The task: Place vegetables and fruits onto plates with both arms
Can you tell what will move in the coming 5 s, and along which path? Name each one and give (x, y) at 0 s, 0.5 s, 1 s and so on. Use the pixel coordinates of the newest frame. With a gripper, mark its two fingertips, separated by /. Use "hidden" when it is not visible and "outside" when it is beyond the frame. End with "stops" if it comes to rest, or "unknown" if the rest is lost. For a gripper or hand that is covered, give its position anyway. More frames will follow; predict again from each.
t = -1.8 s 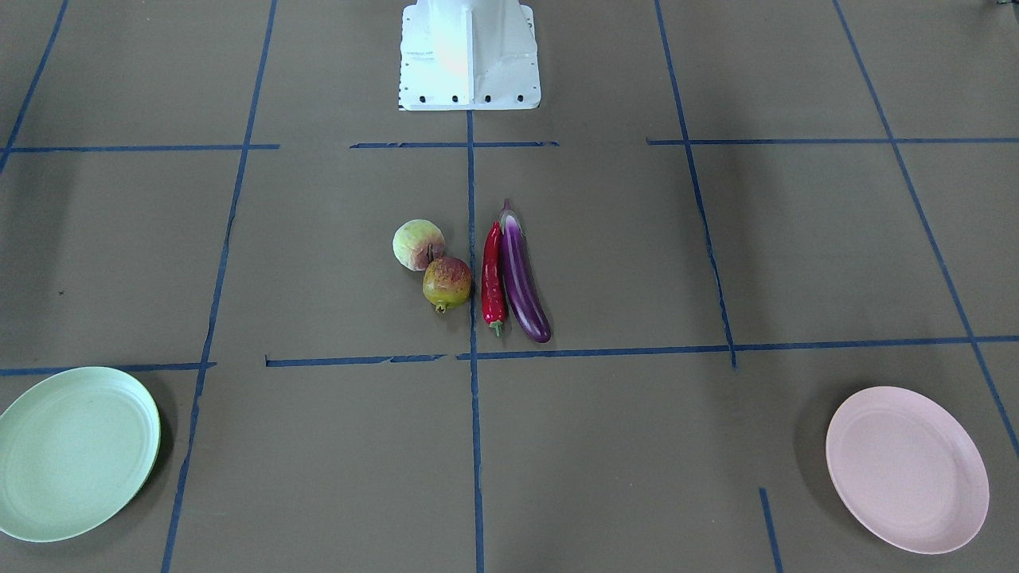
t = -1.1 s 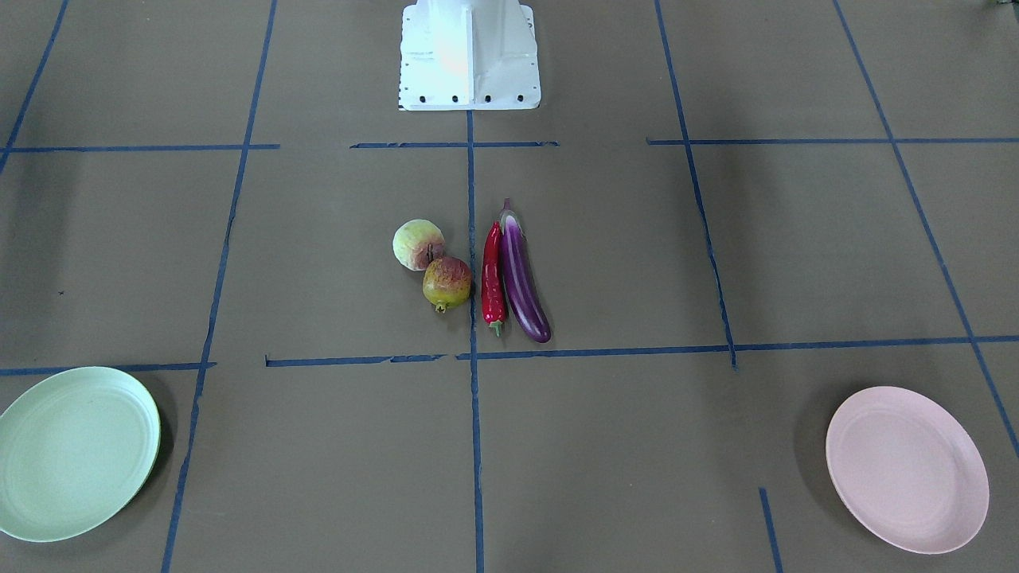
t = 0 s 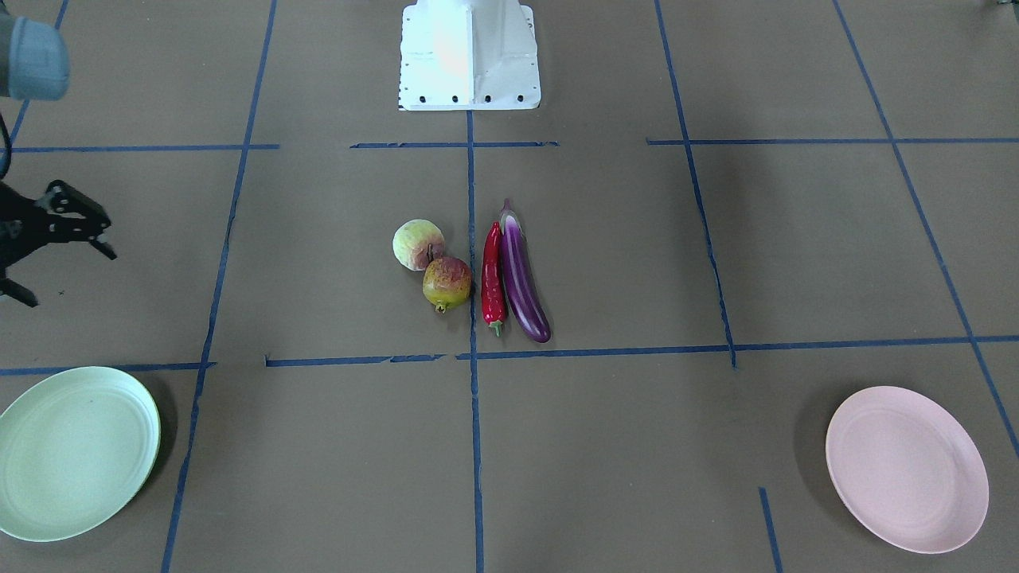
pale green-pink peach: (419, 245) (419, 245) (419, 245) (419, 246) (419, 247) (409, 254) (359, 284) (197, 379) (91, 422) (48, 413) (52, 408)
robot's right gripper: (101, 256)/(26, 299) (322, 227)/(263, 266) (431, 211)/(381, 239) (441, 220)/(396, 246) (435, 231)/(391, 255) (437, 236)/(400, 256) (382, 267)/(333, 287) (223, 363)/(160, 371) (102, 434)/(40, 443) (75, 405)/(20, 414) (83, 395)/(16, 407)

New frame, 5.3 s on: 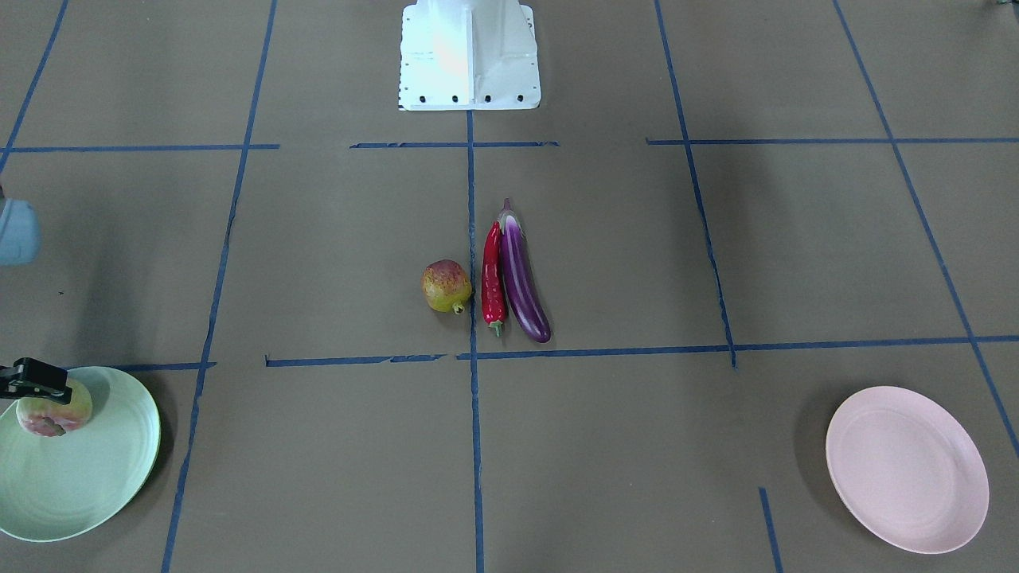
long purple eggplant: (522, 277) (522, 277) (522, 277) (521, 275) (519, 273) (507, 266) (504, 262) (512, 261) (571, 286) (746, 359) (856, 410)
robot's left gripper: outside (973, 260)/(912, 242) (805, 290)/(747, 279) (625, 304)/(571, 309) (578, 298)/(525, 305) (558, 291)/(507, 299) (552, 289)/(504, 297) (536, 292)/(512, 297) (593, 322)/(569, 328) (787, 408)/(762, 411) (923, 475)/(897, 478)
robot's right gripper: (70, 398)/(1, 409) outside outside outside outside outside outside outside outside outside outside

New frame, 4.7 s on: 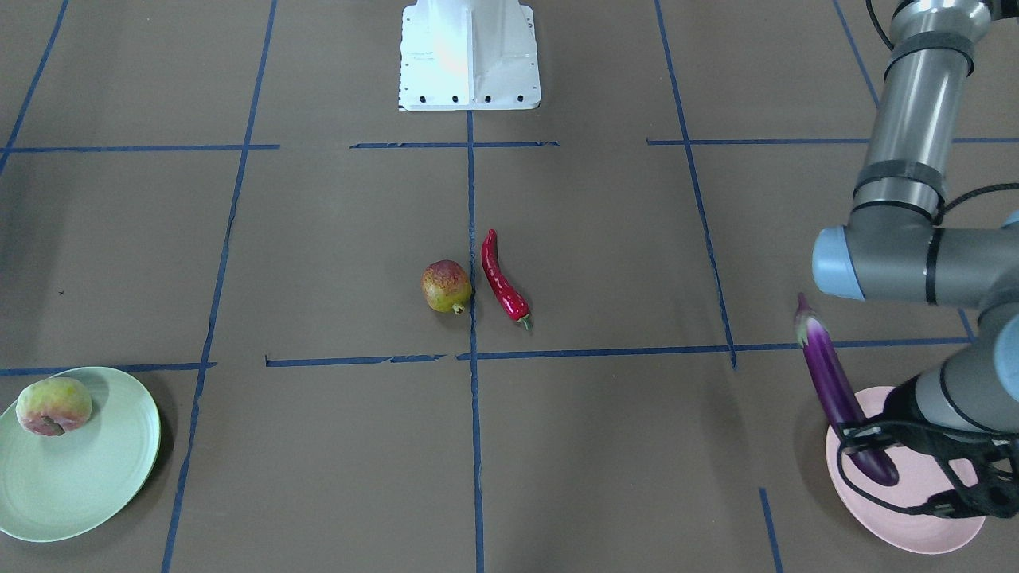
long purple eggplant: (841, 398) (867, 420) (894, 441) (908, 452) stops
robot's left gripper: (869, 443)/(844, 446) (946, 486)/(920, 490) (980, 489)/(923, 495) (994, 437)/(929, 442) (1007, 356)/(943, 356) (995, 260)/(930, 260) (992, 252)/(928, 253) (987, 252)/(923, 253) stops
robot's right gripper: outside outside outside outside (64, 301)/outside (250, 293)/(184, 313) (417, 255)/(354, 276) (480, 249)/(422, 268) (478, 262)/(422, 280) (474, 275)/(421, 292) (470, 277)/(422, 293)

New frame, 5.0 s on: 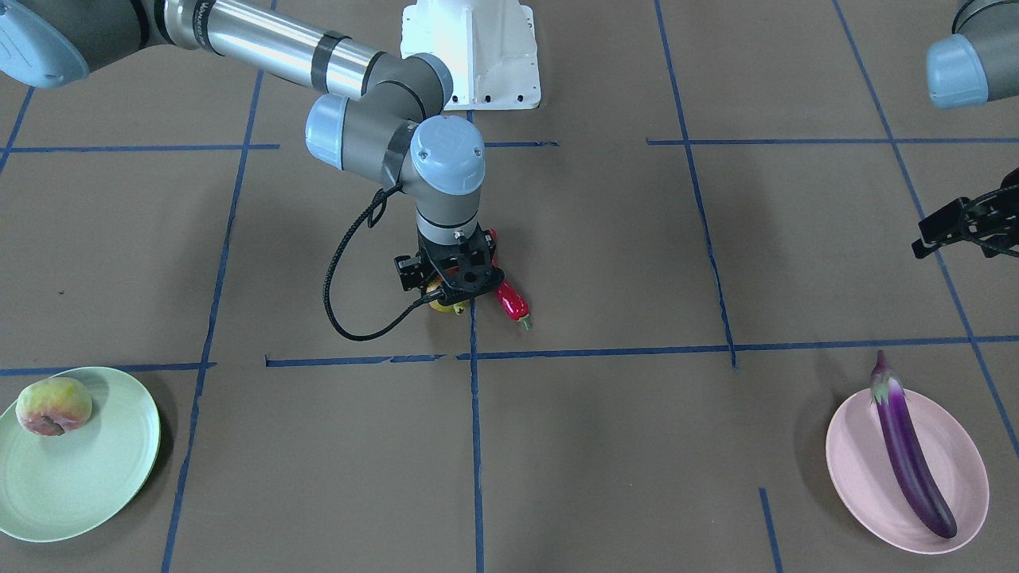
red-green pomegranate: (447, 286) (414, 318) (237, 392) (84, 453) (73, 451) stops
red chili pepper: (502, 280) (502, 280) (502, 280) (502, 280) (502, 280) (502, 280) (502, 280) (502, 280) (502, 280) (502, 280) (526, 293)
robot's left gripper: (983, 252)/(919, 252) (982, 252)/(918, 252) (981, 251)/(917, 252) (981, 251)/(917, 252) (978, 251)/(914, 252) (943, 254)/(879, 250) (836, 256)/(774, 250) (695, 249)/(635, 252) (595, 267)/(538, 279) (546, 291)/(493, 307) (531, 295)/(490, 308)
robot's right gripper: (470, 277)/(421, 293) (445, 307)/(398, 320) (266, 392)/(208, 412) (105, 438)/(44, 464) (102, 432)/(38, 460) (34, 442)/outside outside outside outside stops

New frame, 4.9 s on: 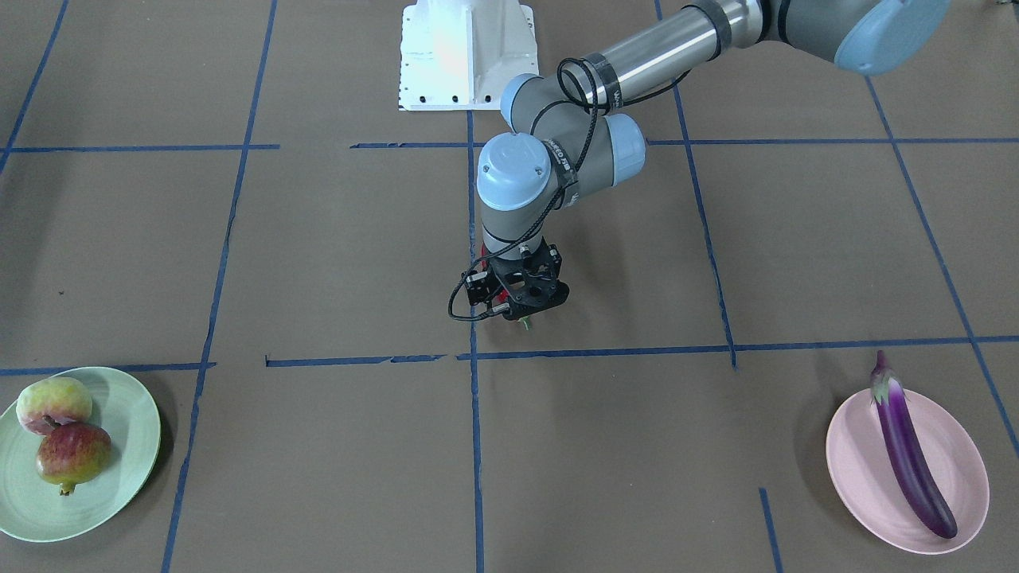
red chili pepper: (502, 280) (584, 325) (666, 369) (751, 408) (838, 441) (876, 457) stops
robot's left gripper: (535, 293)/(487, 308) (521, 302)/(503, 308) (612, 363)/(592, 366) (829, 453)/(806, 458) (923, 483)/(899, 489) (936, 470)/(871, 481) (956, 391)/(893, 391) (995, 294)/(936, 286) outside outside outside

